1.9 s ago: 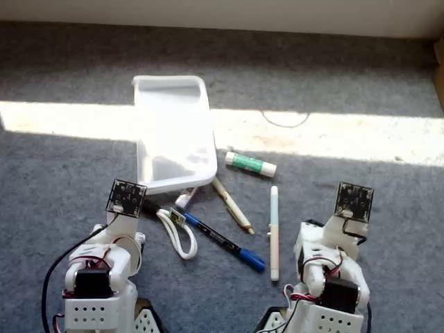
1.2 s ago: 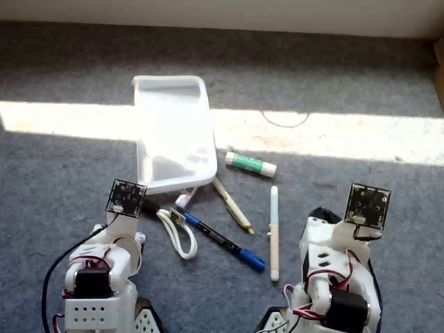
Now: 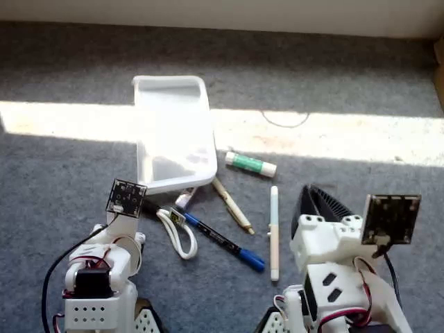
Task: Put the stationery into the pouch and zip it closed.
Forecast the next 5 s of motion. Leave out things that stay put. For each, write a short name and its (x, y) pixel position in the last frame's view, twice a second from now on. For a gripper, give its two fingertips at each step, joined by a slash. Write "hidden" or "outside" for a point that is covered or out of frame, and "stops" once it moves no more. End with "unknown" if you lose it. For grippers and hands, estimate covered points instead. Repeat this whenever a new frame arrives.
translucent white zipper pouch: (175, 134) (175, 134) (175, 134) (175, 134) (175, 134) (175, 134) (175, 134) (175, 134) (175, 134) (179, 134) (186, 135)
right gripper: (306, 186)/(313, 185) (255, 205)/(269, 199) (205, 223)/(225, 214) (190, 253)/(212, 241) (190, 254)/(208, 247) (189, 251)/(198, 246) (189, 251)/(196, 247) (203, 244)/(210, 240) (216, 237)/(223, 233) (239, 236)/(245, 232) (263, 233)/(270, 229)

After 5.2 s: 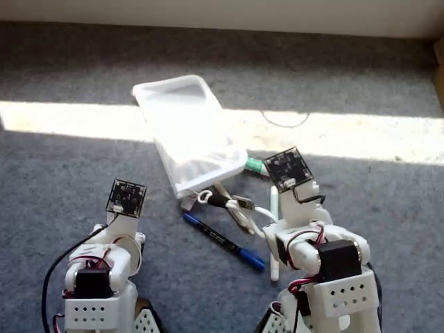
left gripper: (121, 231)/(128, 232) (116, 227)/(123, 228) (111, 223)/(118, 224) (105, 221)/(112, 221) (99, 221)/(106, 221) (98, 221)/(105, 221) (98, 221)/(105, 222) (98, 221)/(105, 222) (98, 221)/(105, 222) (98, 221)/(105, 221) (89, 215)/(118, 207)
right gripper: (273, 230)/(279, 226) (269, 227)/(282, 219) (265, 225)/(285, 211) (248, 220)/(272, 203) (213, 212)/(235, 195) (207, 212)/(226, 196) (209, 213)/(225, 200) (209, 212)/(223, 201) (207, 210)/(219, 200) (205, 207)/(215, 199) (199, 195)/(208, 188)

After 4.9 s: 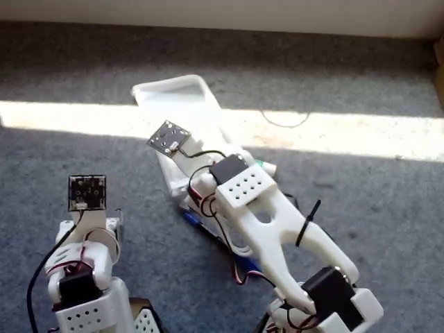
translucent white zipper pouch: (189, 133) (188, 123) (188, 116) (186, 120) (182, 128) (183, 130) (180, 137) (183, 138) (185, 139) (187, 139) (184, 148)
left gripper: (90, 217)/(119, 210) (83, 204)/(115, 196) (112, 176)/(151, 174) (120, 167)/(159, 166) (123, 162)/(160, 162) (128, 167)/(165, 169) (134, 167)/(143, 171) (132, 168)/(147, 171) (129, 168)/(152, 172) (127, 169)/(156, 173) (127, 171)/(146, 177)
right gripper: (201, 199)/(210, 191) (190, 179)/(199, 172) (184, 162)/(193, 156) (178, 162)/(188, 156) (173, 165)/(184, 159) (171, 176)/(182, 169) (189, 188)/(200, 178) (206, 182)/(217, 172) (222, 176)/(234, 166) (239, 170)/(252, 161) (237, 171)/(252, 163)

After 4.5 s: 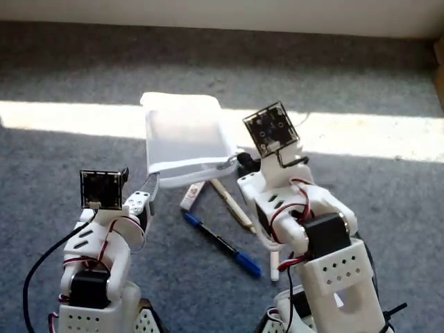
translucent white zipper pouch: (187, 139) (184, 148) (180, 157) (174, 164) (170, 157) (171, 148) (166, 158) stops
left gripper: (127, 169)/(156, 173) (127, 171)/(146, 177) (127, 174)/(137, 182) (121, 173)/(128, 184) (113, 157)/(120, 167) (117, 137)/(125, 143) (110, 152)/(118, 156) stops
right gripper: (239, 170)/(252, 161) (237, 171)/(252, 163) (234, 173)/(252, 166) (261, 159)/(270, 157) (266, 152)/(273, 152) (266, 153)/(273, 153) (264, 169)/(273, 167) (266, 180)/(279, 178) (266, 183)/(287, 180) (265, 194)/(284, 191) (266, 196)/(280, 193)

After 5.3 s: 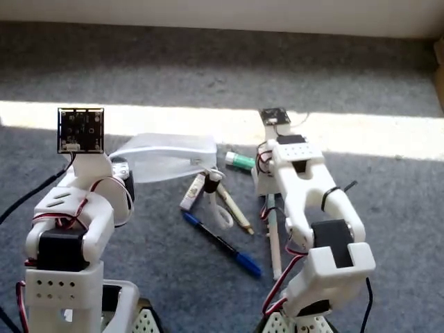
pastel blue and pink pen: (273, 233) (274, 226) (276, 220) (277, 215) (269, 212) (265, 199) (255, 193) (227, 209) (200, 215) (187, 203) (178, 186)
right gripper: (266, 195)/(276, 194) (268, 186)/(278, 185) (269, 178)/(280, 177) (271, 172)/(282, 171) (270, 165)/(281, 165) (271, 151)/(285, 152) (260, 152)/(276, 150) (225, 174)/(241, 167) (195, 190)/(209, 178) (183, 186)/(196, 173) (176, 176)/(188, 163)

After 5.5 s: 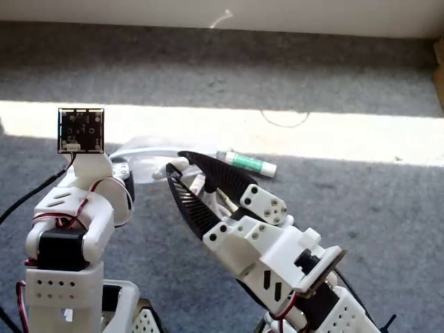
pastel blue and pink pen: (169, 169) (169, 165) (168, 162) (163, 163) (159, 164) stops
right gripper: (169, 165)/(180, 153) (168, 162)/(179, 151) (167, 158)/(177, 148) (168, 158)/(180, 145) (184, 153)/(198, 140) (211, 143)/(225, 133) (237, 133)/(253, 126) (246, 134)/(263, 128) (249, 141)/(266, 136) (247, 157)/(264, 150) (246, 169)/(263, 160)

